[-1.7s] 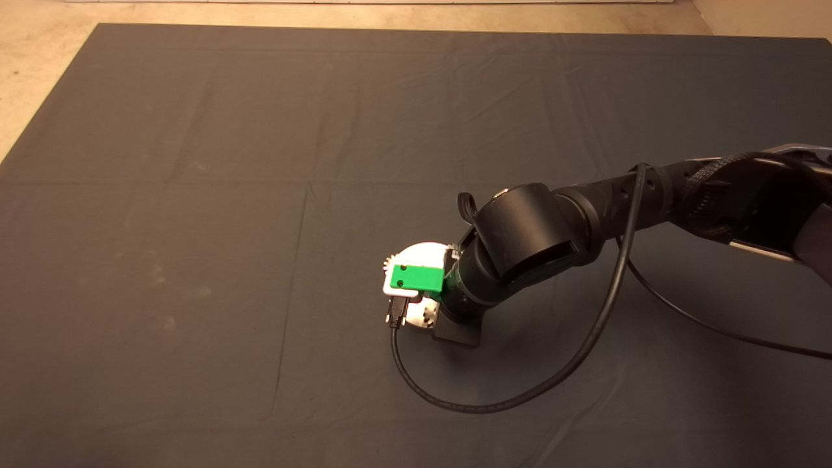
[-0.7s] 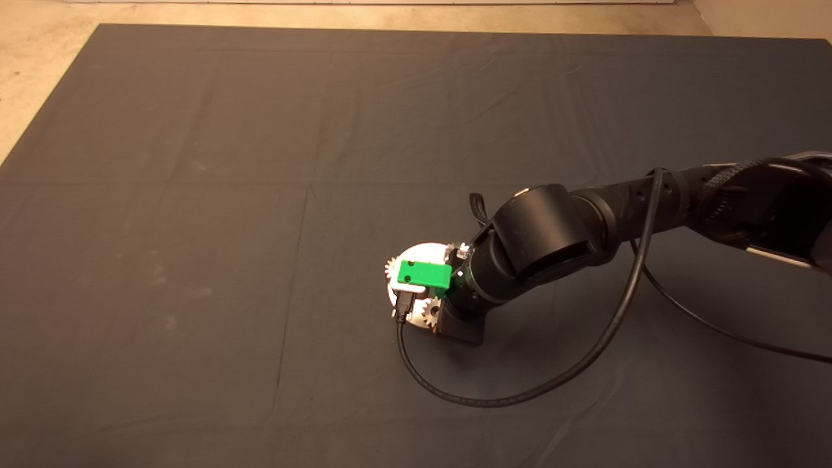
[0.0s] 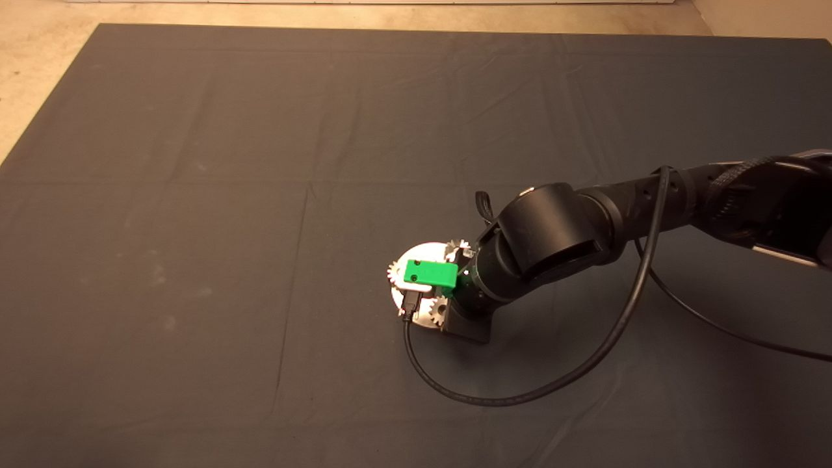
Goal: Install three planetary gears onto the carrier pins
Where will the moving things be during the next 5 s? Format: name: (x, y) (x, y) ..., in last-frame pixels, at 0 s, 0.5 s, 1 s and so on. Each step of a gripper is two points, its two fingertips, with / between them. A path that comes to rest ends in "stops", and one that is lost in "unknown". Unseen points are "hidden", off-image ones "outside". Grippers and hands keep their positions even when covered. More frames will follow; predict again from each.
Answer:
small metal planetary gear: (442, 309) (449, 307) (460, 298) (462, 300) (462, 303) (461, 304) (460, 305) (457, 304) stops
robot's right gripper: (447, 322)/(451, 299) (452, 321)/(456, 299) (461, 307)/(465, 285) (462, 311)/(466, 288) (462, 312)/(466, 289) (462, 319)/(465, 296) (462, 317)/(465, 294) (459, 319)/(463, 297) (456, 317)/(460, 295) (451, 310)/(455, 288) (451, 306)/(455, 285)

